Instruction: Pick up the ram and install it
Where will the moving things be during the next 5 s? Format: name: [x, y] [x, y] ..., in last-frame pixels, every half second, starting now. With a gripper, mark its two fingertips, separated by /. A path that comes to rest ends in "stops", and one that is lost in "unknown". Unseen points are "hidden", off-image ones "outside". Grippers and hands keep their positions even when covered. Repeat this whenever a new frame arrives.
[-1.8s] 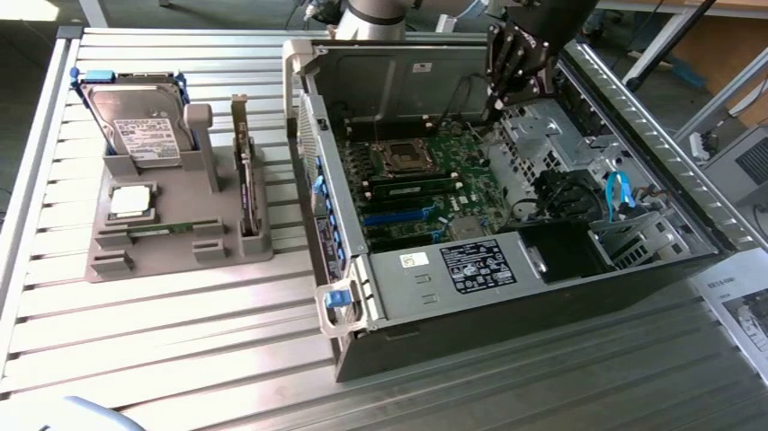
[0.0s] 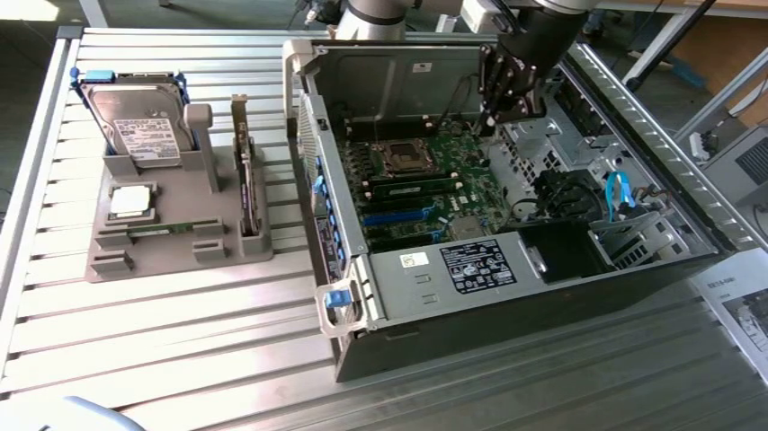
black robot gripper: [481, 138]/[480, 134] [480, 141]/[478, 137] [478, 144]/[477, 140] [476, 147]/[475, 143] [475, 149]/[474, 146] [474, 152]/[473, 148] [473, 155]/[471, 151] [471, 158]/[470, 154] [469, 161]/[468, 158] [468, 165]/[466, 161] [466, 168]/[465, 164]

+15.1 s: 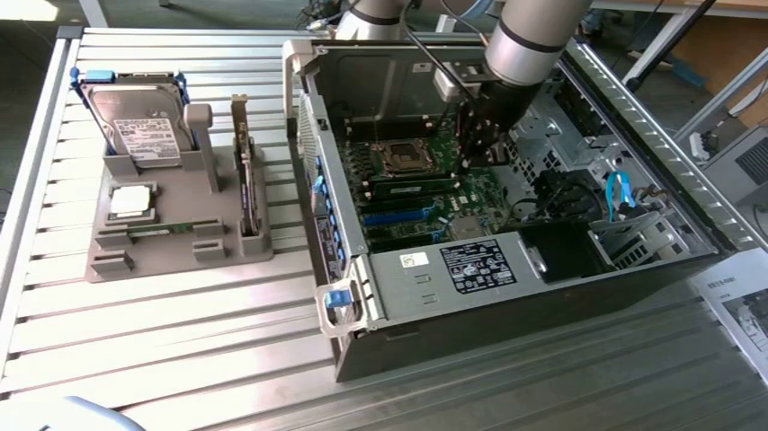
black robot gripper: [458, 177]/[457, 174] [459, 175]/[458, 171] [460, 174]/[458, 170] [460, 174]/[458, 170] [458, 174]/[457, 170] [453, 174]/[452, 171] [446, 175]/[444, 171] [436, 175]/[435, 171] [427, 175]/[426, 172] [420, 176]/[419, 173] [413, 177]/[412, 173]

